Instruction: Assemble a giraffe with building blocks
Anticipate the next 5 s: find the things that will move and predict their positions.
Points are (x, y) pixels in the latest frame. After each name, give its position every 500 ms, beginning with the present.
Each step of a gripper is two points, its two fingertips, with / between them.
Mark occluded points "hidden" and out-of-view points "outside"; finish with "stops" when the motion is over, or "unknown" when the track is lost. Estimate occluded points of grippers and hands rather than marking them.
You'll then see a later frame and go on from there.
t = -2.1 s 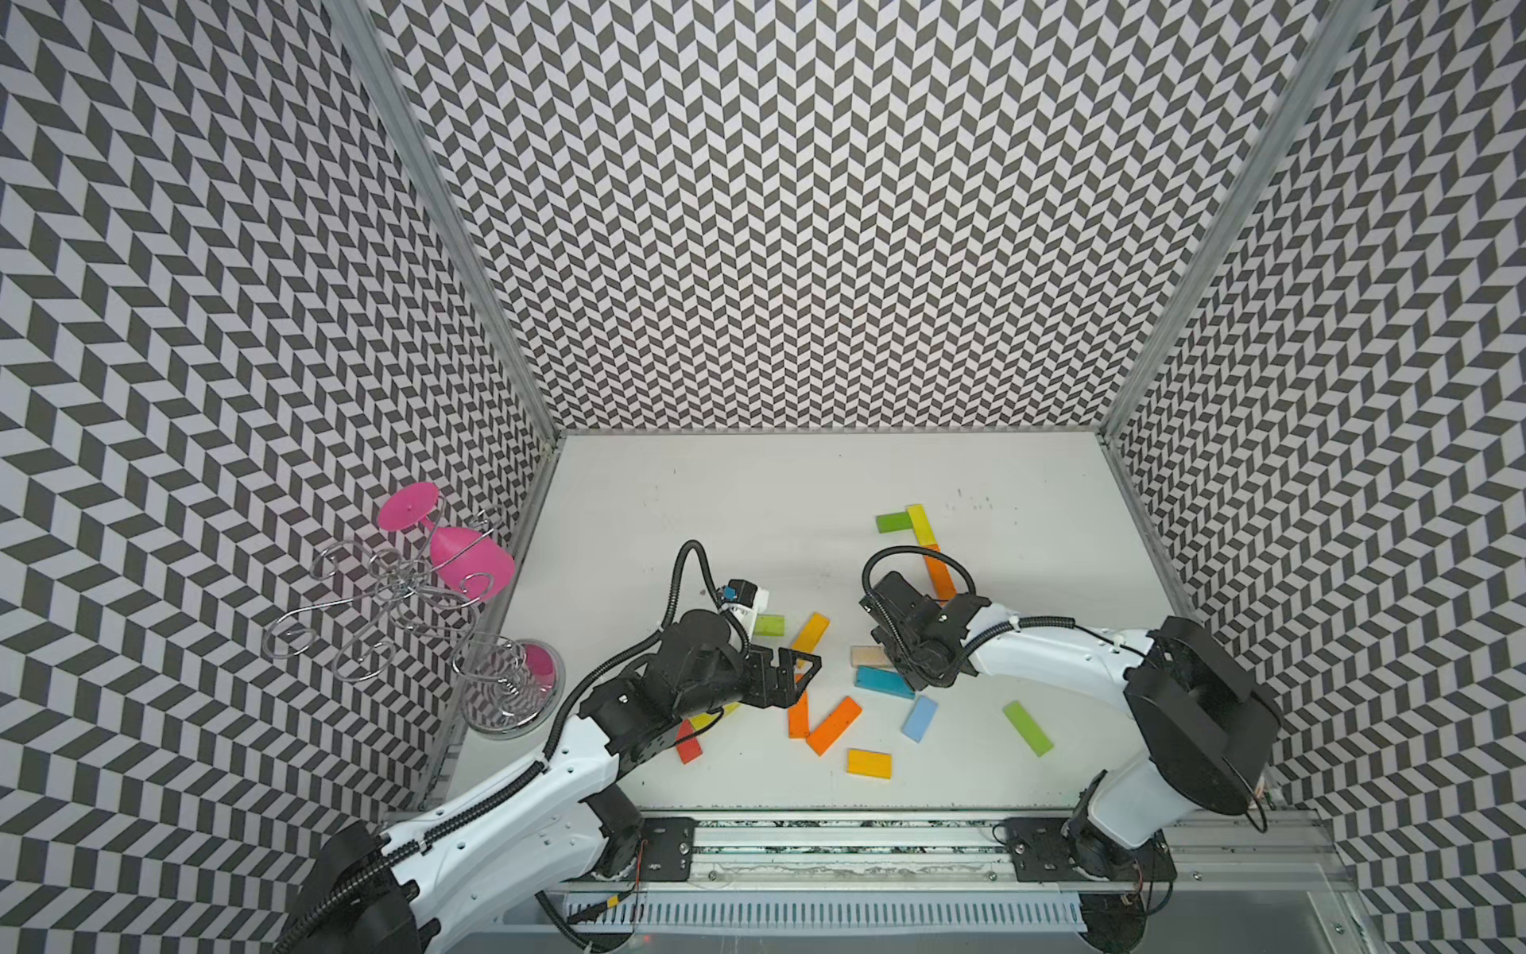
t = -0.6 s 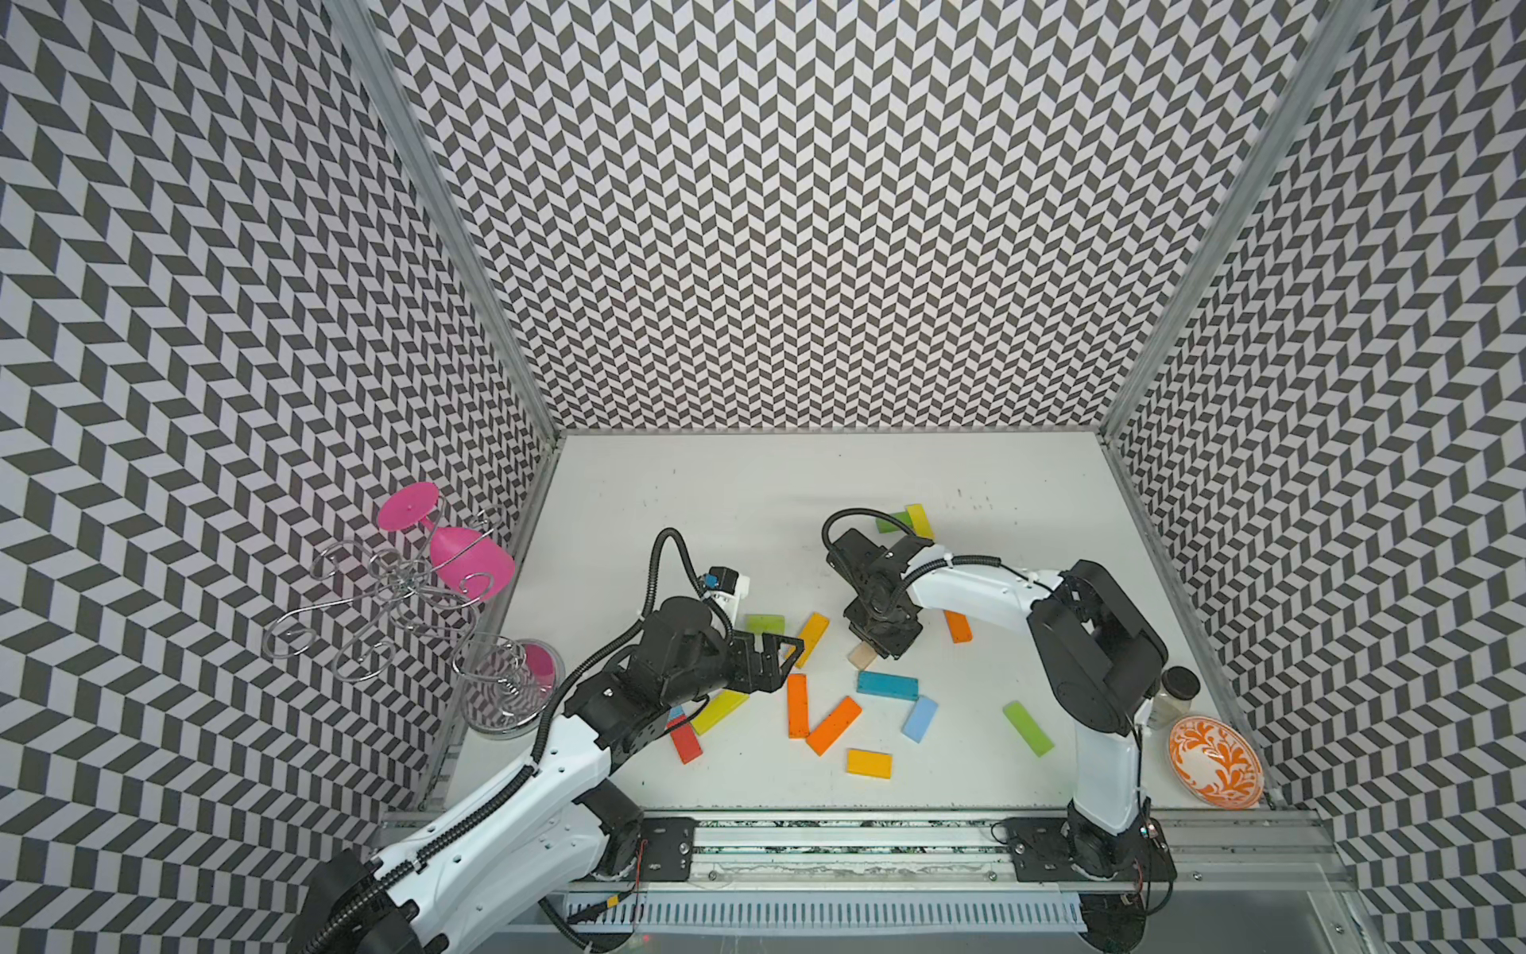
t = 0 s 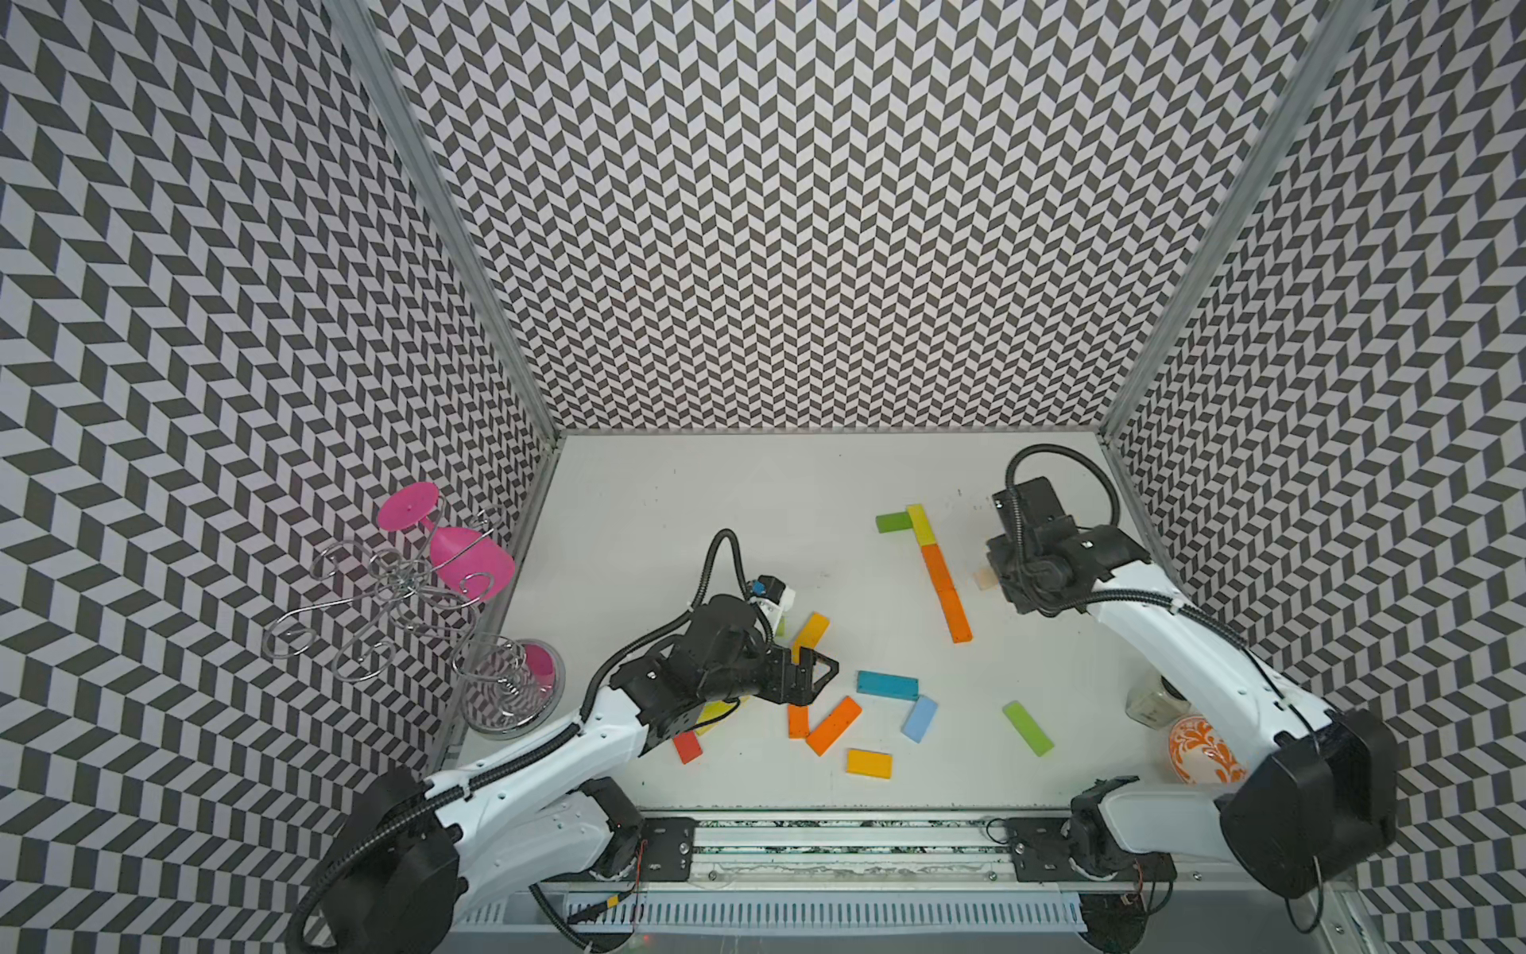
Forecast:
tan wooden block: (999, 575) (1056, 603) (1037, 627) (1016, 633) (1003, 627) stops
robot's left gripper: (792, 656)/(837, 668) (847, 630)/(892, 647) (855, 637)/(900, 654) (854, 633)/(899, 652) (852, 627)/(897, 646) (845, 628)/(890, 648) (839, 630)/(885, 650) stops
robot's right gripper: (1001, 560)/(1009, 578) (1062, 593)/(1067, 610) (1041, 619)/(1047, 635) (1016, 622)/(1023, 640) (1000, 615)/(1008, 635) (992, 614)/(999, 634) (987, 616)/(994, 636) (984, 616)/(991, 636) (982, 618)/(988, 636) (978, 613)/(986, 639) (986, 609)/(999, 645)

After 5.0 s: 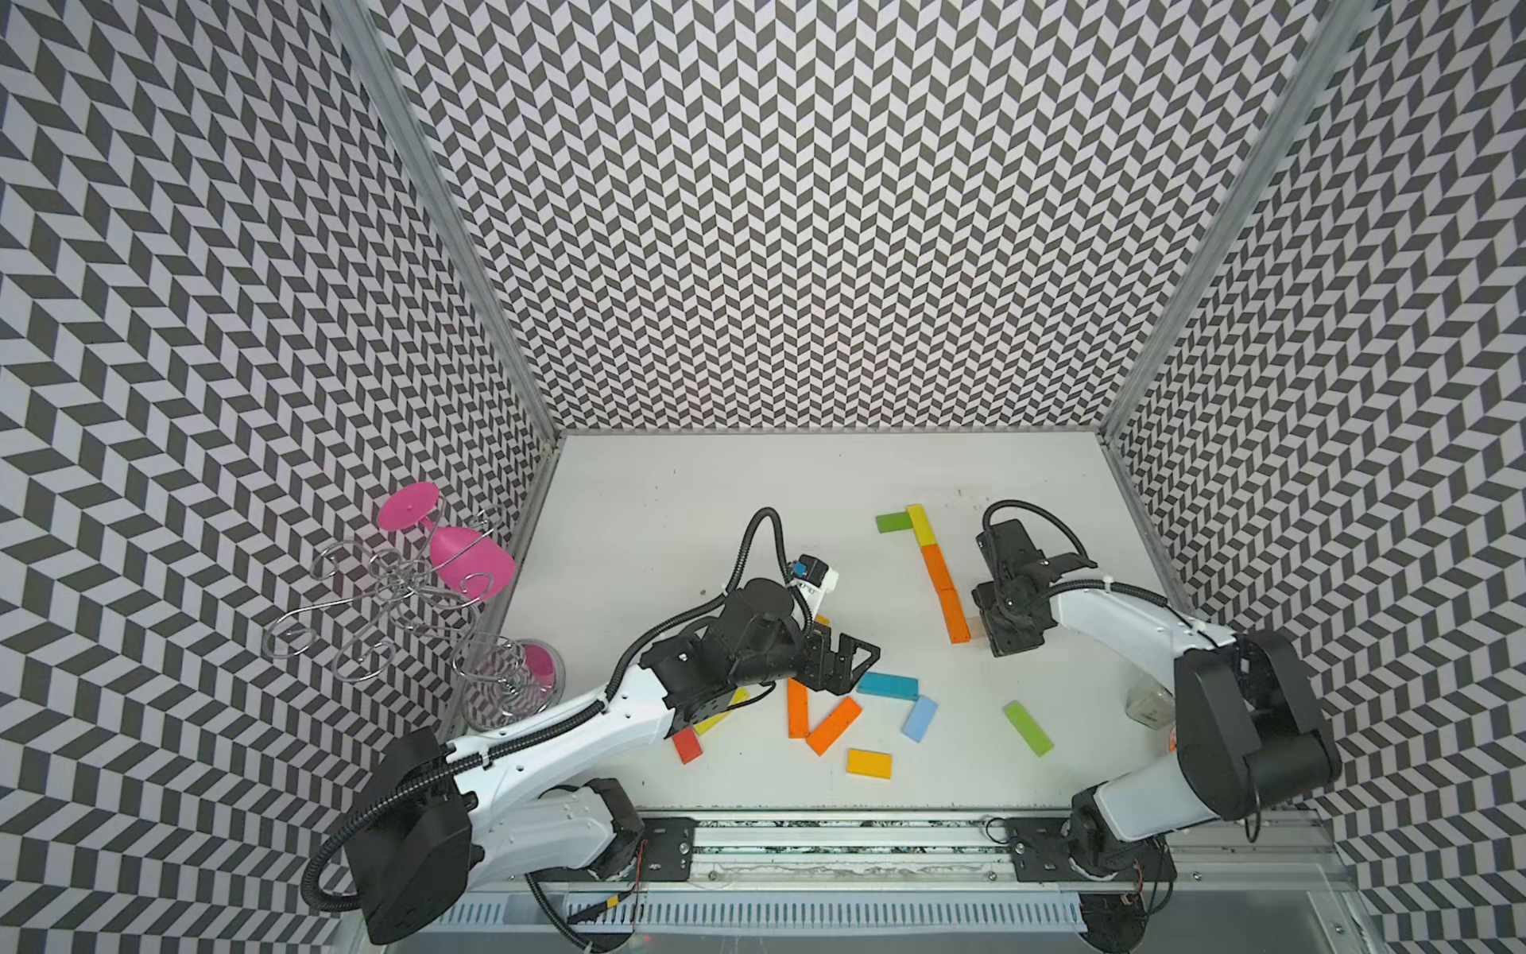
teal block: (887, 684) (887, 684) (887, 684) (887, 684) (886, 679) (883, 672) (934, 641) (1021, 601) (1062, 613) stops
robot's left gripper: (833, 634)/(879, 654) (816, 627)/(864, 647) (787, 618)/(837, 635) (779, 623)/(829, 640) (771, 617)/(821, 633) (771, 616)/(821, 633) (774, 615)/(823, 632) (856, 645)/(901, 678) (888, 645)/(934, 680) stops
robot's right gripper: (986, 609)/(999, 645) (964, 611)/(983, 649) (885, 662)/(908, 698) (866, 666)/(890, 703) (873, 665)/(887, 689) (876, 663)/(890, 683) (909, 644)/(920, 658) (1062, 594)/(1069, 611) (1076, 606)/(1083, 621) (1060, 605)/(1067, 620) (1050, 606)/(1057, 621)

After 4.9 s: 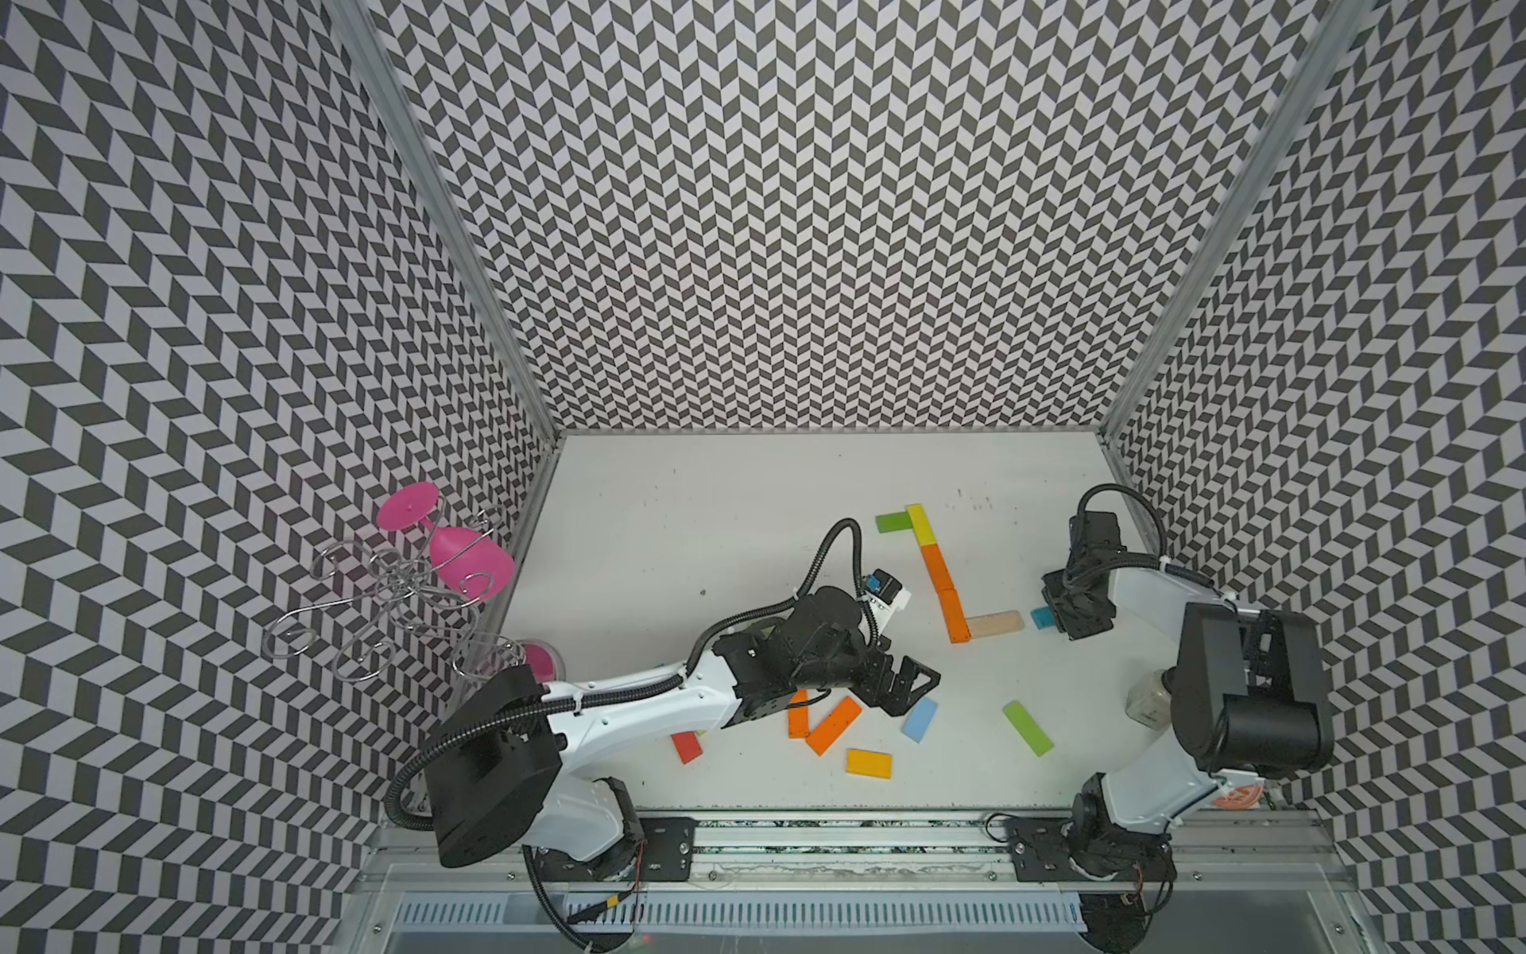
robot's left gripper: (893, 647)/(939, 680) (893, 645)/(939, 679) (892, 643)/(938, 678) (892, 643)/(938, 678) (892, 644)/(938, 678) (892, 643)/(938, 677) (879, 635)/(928, 669) (882, 693)/(932, 725) (899, 718)/(945, 744) (914, 712)/(949, 735) (915, 714)/(935, 729)
robot's right gripper: (1053, 606)/(1060, 622) (1044, 607)/(1050, 622) (1039, 606)/(1046, 624) (1039, 607)/(1046, 626) (1038, 607)/(1045, 628) (1037, 604)/(1045, 630) (1049, 583)/(1066, 624) (1054, 572)/(1081, 605) (1069, 557)/(1099, 586) (1062, 556)/(1091, 583) (1058, 556)/(1085, 583)

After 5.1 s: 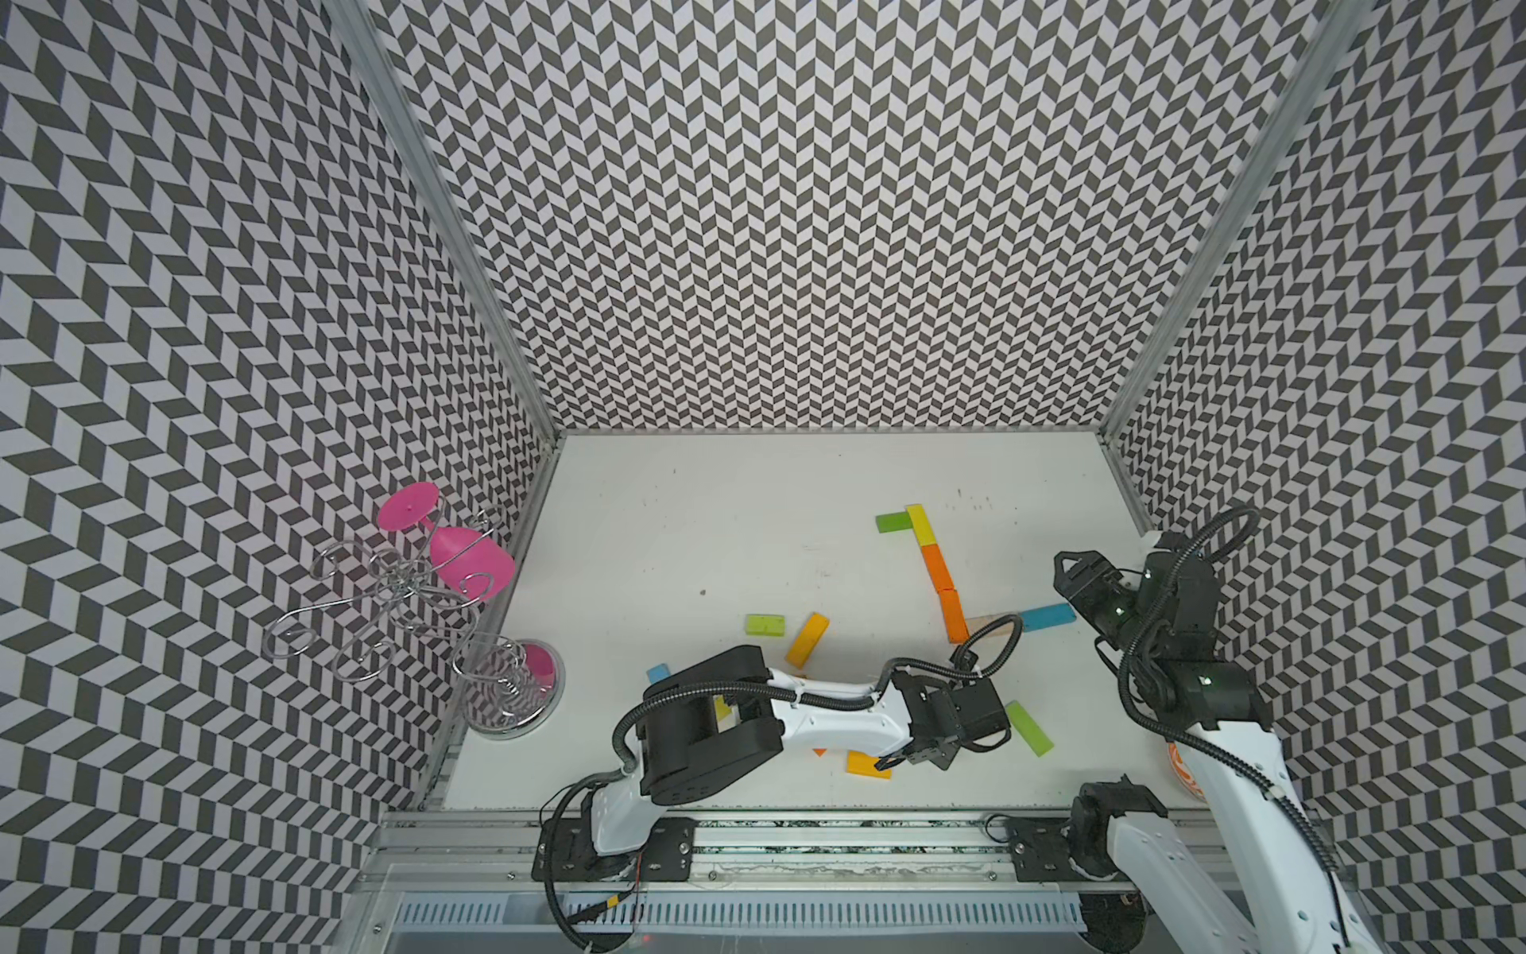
robot's left gripper: (917, 715)/(934, 728) (915, 711)/(930, 721) (946, 676)/(962, 685) (946, 669)/(974, 683) (936, 671)/(982, 693) (928, 690)/(967, 711) (942, 699)/(965, 712) (949, 699)/(966, 708) (962, 697)/(979, 707) (965, 689)/(985, 699) (971, 689)/(990, 699)
robot's right gripper: (1056, 556)/(1084, 584) (1064, 530)/(1089, 560) (1072, 518)/(1094, 549) (1072, 518)/(1094, 549) (1071, 518)/(1092, 549) (1066, 521)/(1087, 551) stops

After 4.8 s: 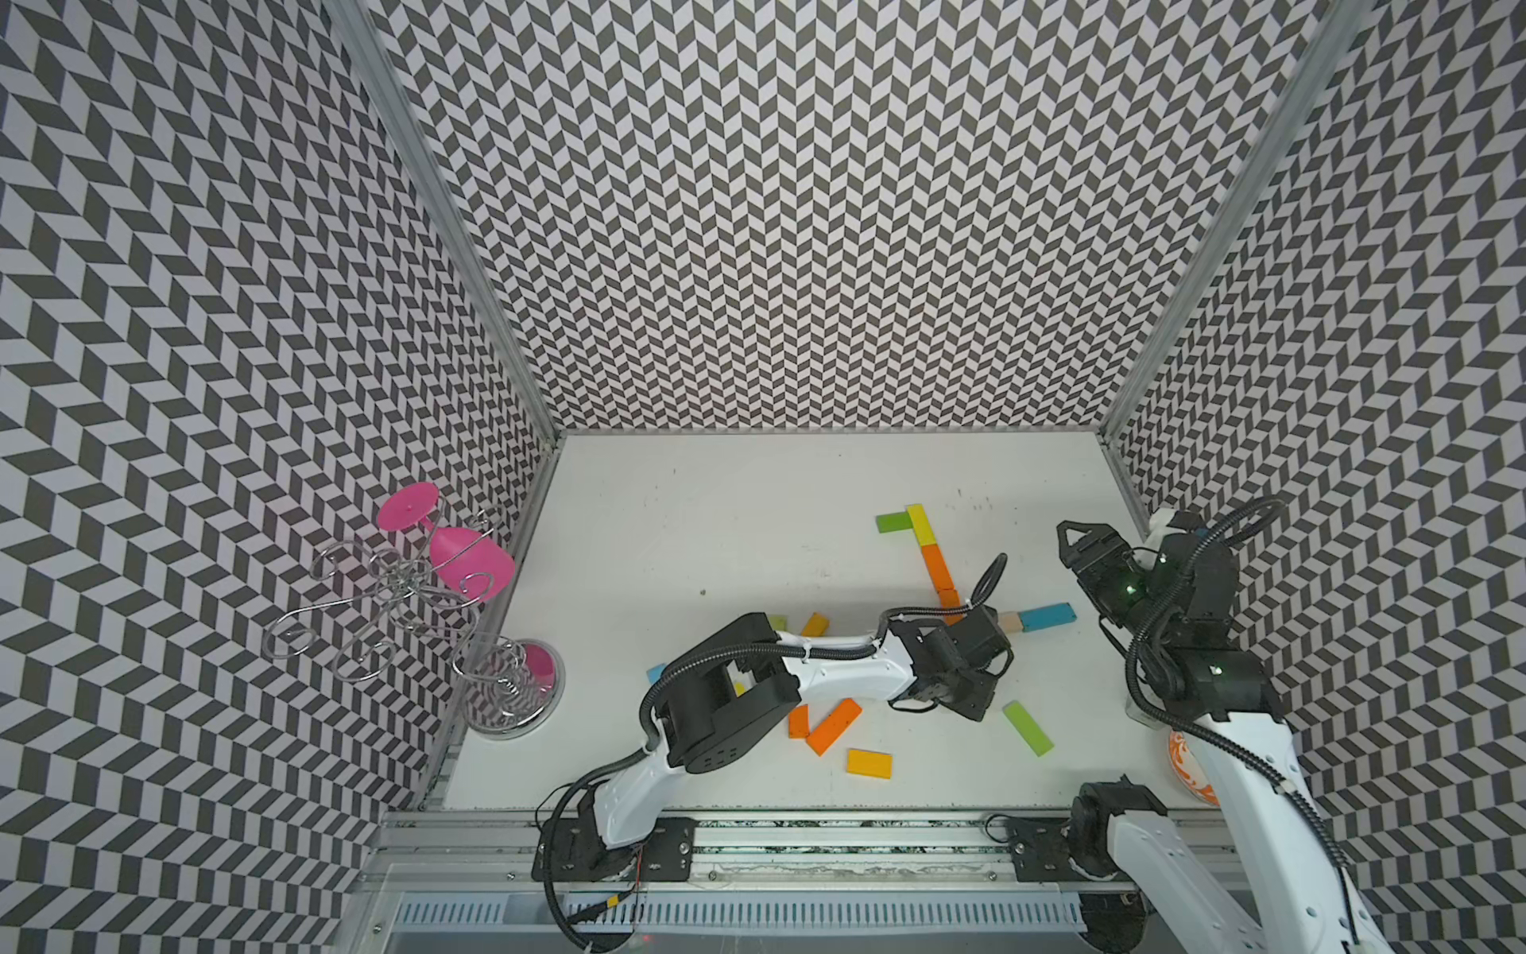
robot's left gripper: (969, 690)/(988, 700) (965, 676)/(1006, 696) (965, 683)/(1012, 704) (961, 691)/(1009, 713) (967, 687)/(1015, 708) (967, 688)/(1017, 710) (929, 647)/(982, 669) (852, 639)/(903, 654) (840, 636)/(889, 650) (837, 636)/(884, 649) (831, 632)/(877, 644)
robot's right gripper: (1059, 525)/(1081, 555) (1057, 527)/(1079, 557) (1055, 528)/(1076, 558) (1054, 528)/(1075, 558) (1053, 529)/(1075, 559) (1053, 529)/(1075, 559) (1047, 548)/(1072, 575) (996, 648)/(1035, 670) (987, 684)/(1050, 713) (978, 712)/(1040, 741) (987, 722)/(1017, 737)

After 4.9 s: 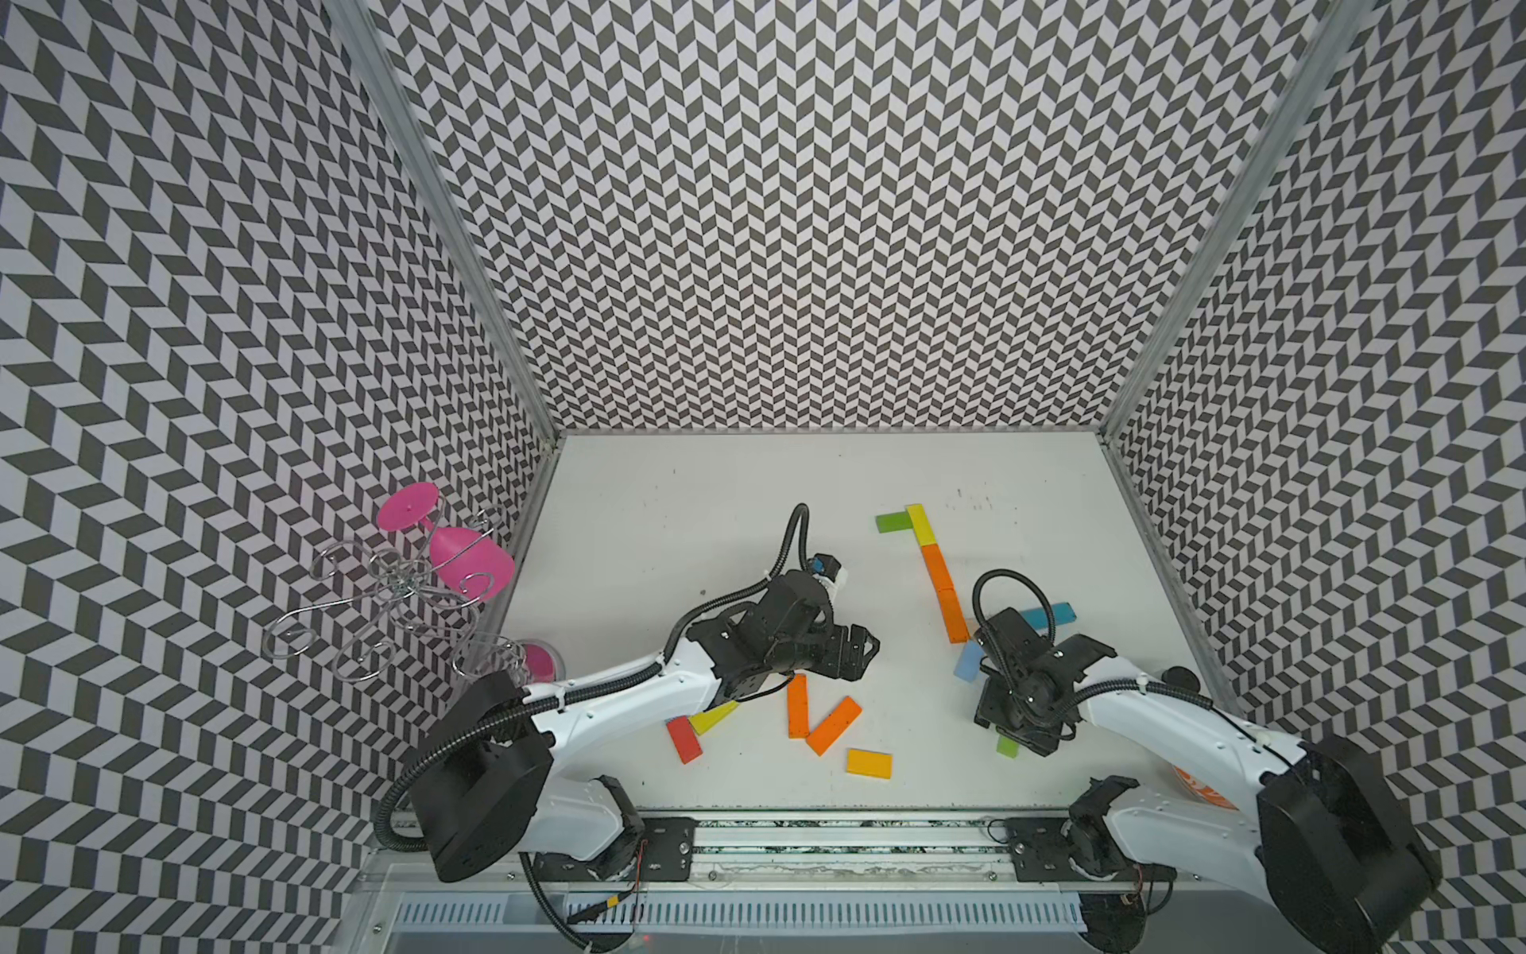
long lime green block: (1016, 730) hidden hidden hidden hidden hidden hidden hidden hidden hidden (1090, 644)
robot's left gripper: (833, 633)/(878, 646) (827, 627)/(872, 639) (814, 603)/(858, 617) (811, 607)/(853, 624) (820, 608)/(860, 629) (824, 609)/(863, 631) (827, 612)/(865, 634) stops
robot's right gripper: (983, 720)/(1020, 739) (994, 702)/(1009, 709) (1021, 503)/(1037, 507) (1071, 540)/(1087, 537) (1081, 620)/(1095, 615) (1087, 651)/(1098, 642) stops

